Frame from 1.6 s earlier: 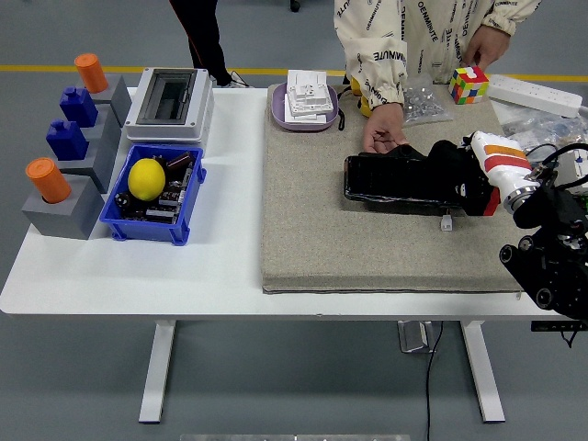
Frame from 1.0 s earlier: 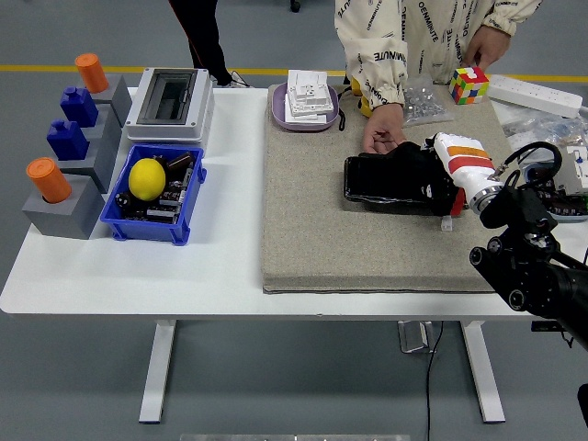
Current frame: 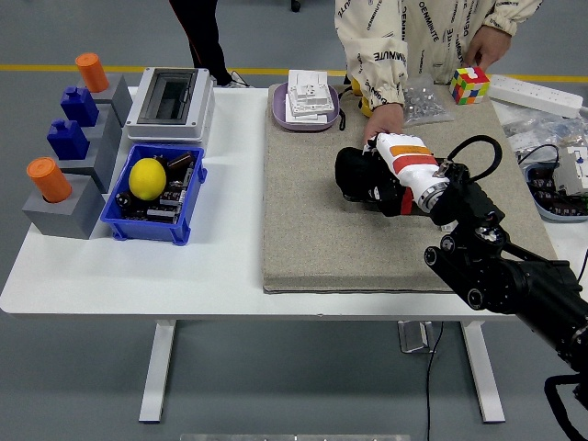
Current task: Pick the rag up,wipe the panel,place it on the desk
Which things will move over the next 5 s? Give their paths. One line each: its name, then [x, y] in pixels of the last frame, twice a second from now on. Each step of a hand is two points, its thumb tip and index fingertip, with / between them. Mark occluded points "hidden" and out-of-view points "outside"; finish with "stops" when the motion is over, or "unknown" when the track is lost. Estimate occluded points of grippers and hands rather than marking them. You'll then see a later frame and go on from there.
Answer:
black rag with red stripe: [375, 180] [369, 180] [363, 178] [362, 179] [367, 184] [377, 184] [398, 181] [420, 180] [443, 180] [470, 182] [502, 188]
five-fingered robot hand: [371, 194]/[356, 165] [365, 193]/[350, 165] [360, 191]/[344, 163] [358, 192]/[342, 164] [363, 199]/[348, 170] [373, 198]/[359, 169] [394, 194]/[381, 166] [417, 193]/[405, 166] [438, 193]/[428, 165] [464, 194]/[456, 166] [497, 201]/[490, 173]

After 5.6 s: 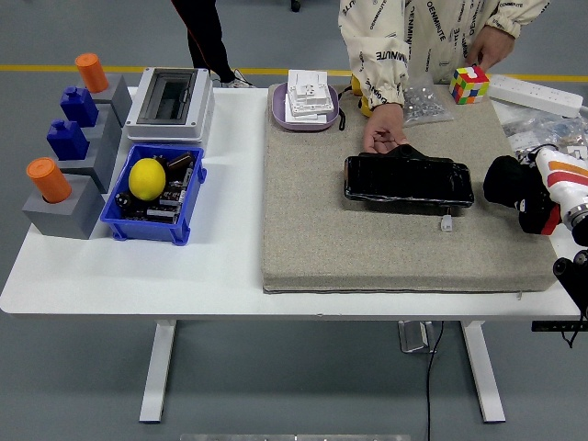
black rag with red stripe: [523, 192] [548, 193] [526, 191] [515, 191] [513, 195] stops
five-fingered robot hand: [516, 205]/[512, 177] [540, 207]/[538, 177] [518, 204]/[515, 176] [505, 202]/[505, 174] [498, 203]/[504, 174] [497, 197]/[508, 169] [498, 195]/[510, 166] [500, 191]/[513, 162] [504, 181]/[520, 152] [512, 155]/[537, 123] [545, 96]/[581, 60]

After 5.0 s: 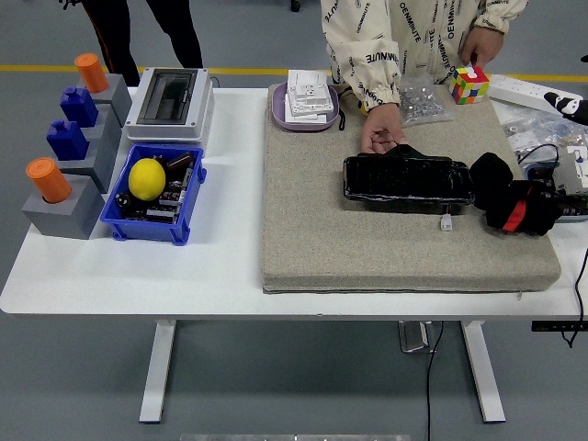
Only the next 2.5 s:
five-fingered robot hand: [545, 96]/[581, 60] [520, 83]/[544, 63] [586, 106]/[571, 69] [586, 115]/[563, 67] [584, 121]/[555, 63] [582, 121]/[554, 63]

